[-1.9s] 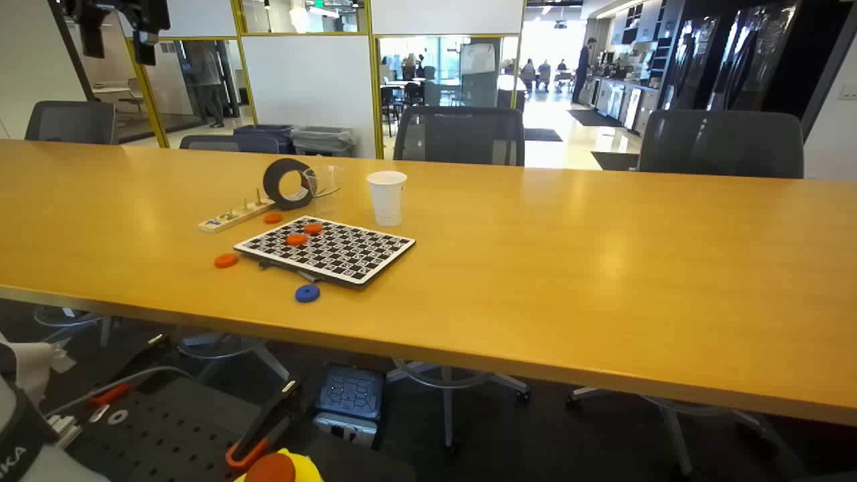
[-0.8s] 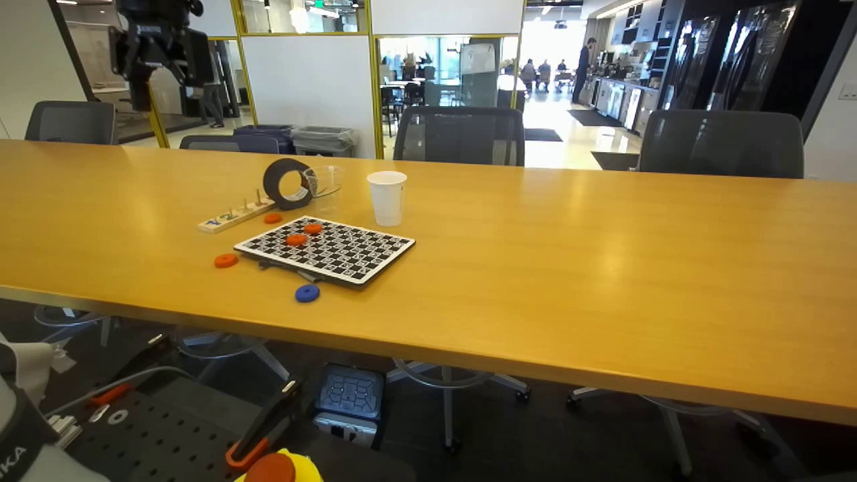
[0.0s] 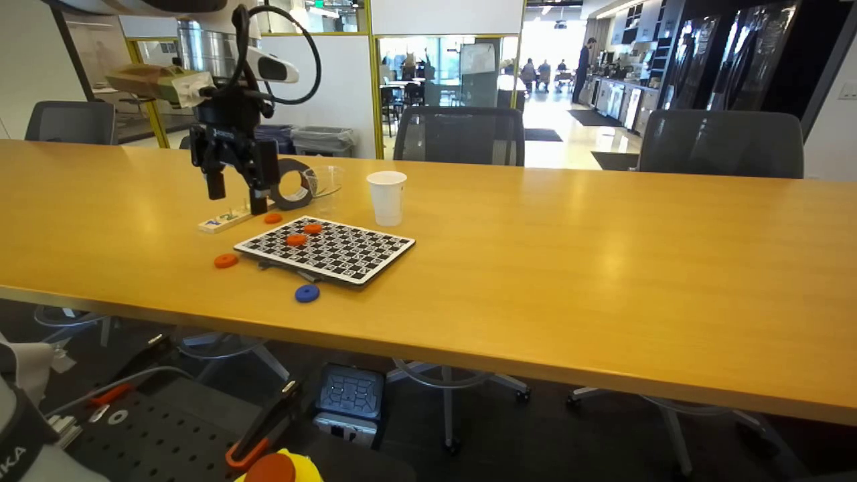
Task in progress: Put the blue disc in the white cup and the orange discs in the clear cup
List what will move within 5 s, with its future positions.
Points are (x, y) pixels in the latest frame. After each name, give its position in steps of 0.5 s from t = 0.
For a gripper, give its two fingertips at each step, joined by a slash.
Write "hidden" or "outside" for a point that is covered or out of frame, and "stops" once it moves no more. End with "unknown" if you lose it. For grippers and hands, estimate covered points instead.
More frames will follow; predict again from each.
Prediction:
blue disc: (307, 293) (307, 293) (307, 293) (307, 293) (307, 293) (307, 293) (307, 293) (306, 292) (302, 287) (299, 282) (314, 258)
gripper: (259, 213)/(220, 200) (273, 235)/(235, 220) (279, 265)/(242, 248) (294, 284)/(259, 266) (309, 291)/(274, 274) (322, 295)/(287, 280) (329, 299)/(294, 283) (328, 301)/(294, 284) (320, 299)/(304, 289) (314, 300)/(299, 290) (321, 249)/(304, 241)

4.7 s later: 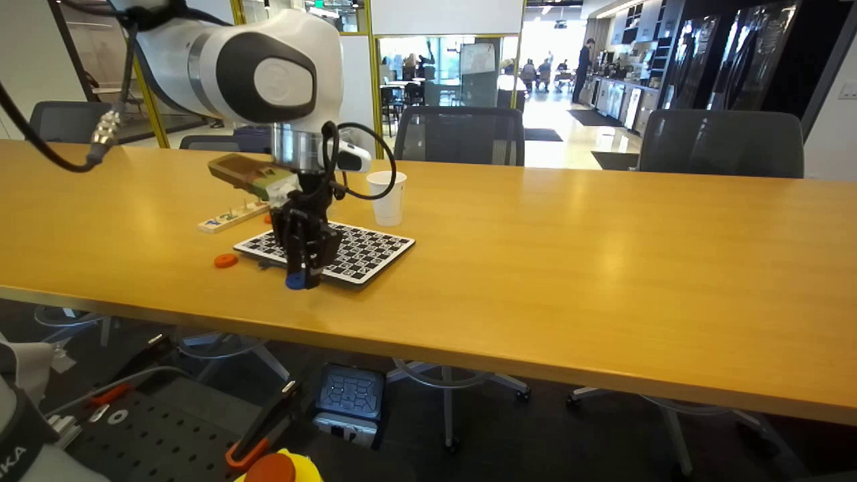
blue disc: (297, 280) (328, 239) (358, 199) (387, 161) (389, 165) hidden hidden hidden hidden hidden hidden
gripper: (311, 286)/(295, 277) (340, 214)/(322, 207) (383, 172)/(365, 167) (399, 165)/(382, 161) (401, 170)/(385, 166) (399, 172)/(382, 167) (403, 172)/(368, 161) (379, 184)/(341, 175) (358, 220)/(317, 213) (347, 237)/(307, 232) (341, 237)/(301, 232)

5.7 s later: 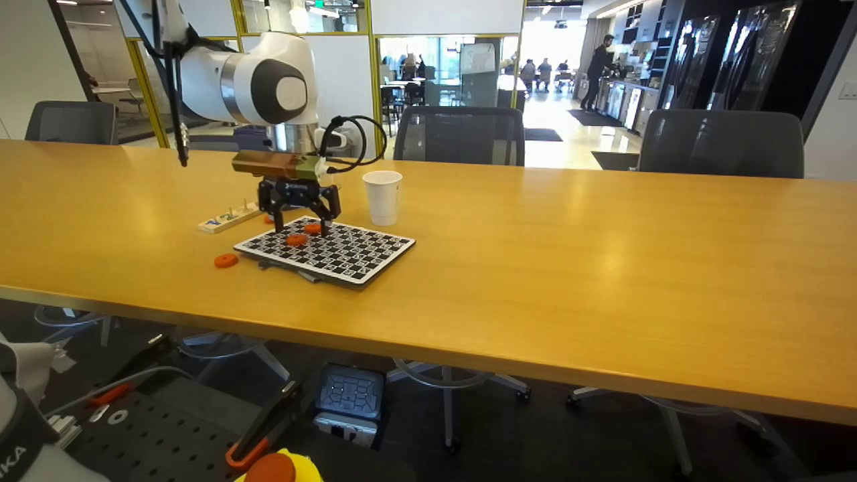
orange disc: (297, 240) (297, 240) (297, 240) (298, 240) (300, 232) (300, 203) (300, 181) (299, 167) (304, 164) (310, 163) (314, 166)
gripper: (323, 236)/(281, 232) (322, 238)/(280, 234) (321, 242)/(279, 237) (317, 244)/(282, 241) (310, 242)/(292, 240) (311, 224)/(292, 222) (311, 175)/(291, 174) (310, 167)/(291, 166) (317, 168)/(299, 167) (321, 168)/(304, 166) (324, 168)/(307, 167)

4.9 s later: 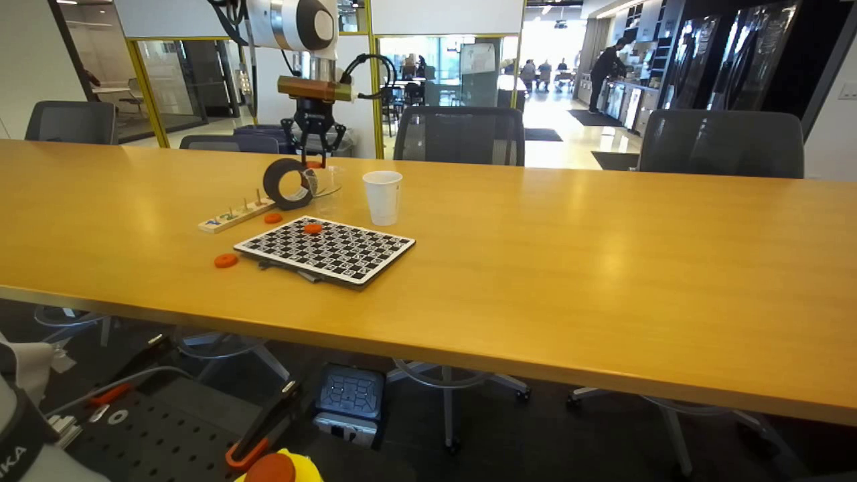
orange disc: (313, 163) (319, 180) (325, 197) (331, 213) (331, 213) (331, 213) (331, 213) (331, 213) (331, 213) hidden hidden
gripper: (324, 168)/(306, 167) (336, 165)/(301, 163) (336, 169)/(299, 165) (326, 183)/(288, 178) (329, 204)/(293, 199) (336, 216)/(302, 210) (337, 228)/(303, 221) (336, 233)/(303, 226) (334, 232)/(301, 225) (331, 233)/(303, 227) (325, 230)/(311, 227)

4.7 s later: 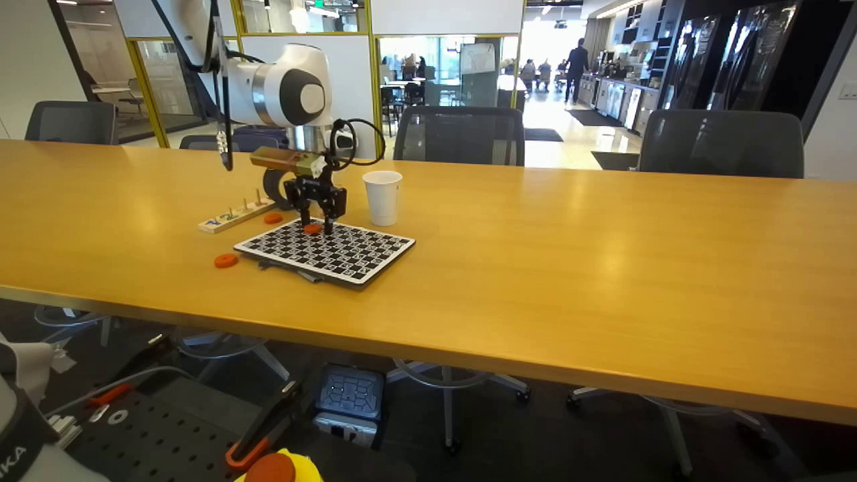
orange disc: (313, 229) (313, 215) (313, 200) (311, 183) (313, 166) (317, 168) (322, 189) (325, 209) stops
gripper: (329, 232)/(307, 228) (325, 230)/(311, 226) (326, 203)/(311, 201) (325, 184)/(310, 183) (325, 166)/(311, 166) (329, 164)/(315, 164) (335, 166)/(308, 167) (319, 160)/(280, 165) (283, 167)/(241, 176) (271, 181)/(232, 194) (275, 194)/(240, 208)

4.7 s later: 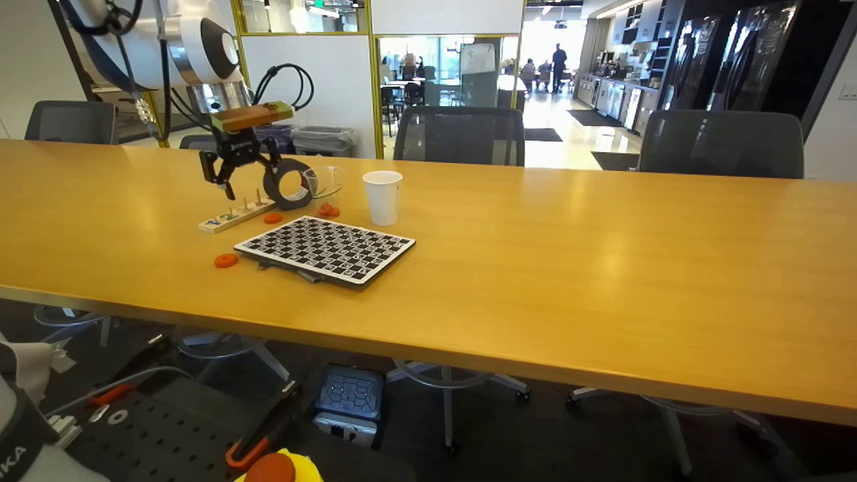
orange disc: (273, 218) (273, 218) (273, 218) (273, 218) (273, 218) (273, 218) (273, 218) (274, 216) (274, 210) (275, 205) (274, 185)
gripper: (271, 184)/(234, 198) (277, 197)/(243, 210) (283, 200)/(252, 213) (288, 203)/(257, 216) (290, 208)/(259, 219) (290, 211)/(258, 220) (292, 213)/(259, 222) (291, 215)/(259, 223) (286, 216)/(272, 220) (286, 213)/(271, 217) (283, 186)/(266, 188)

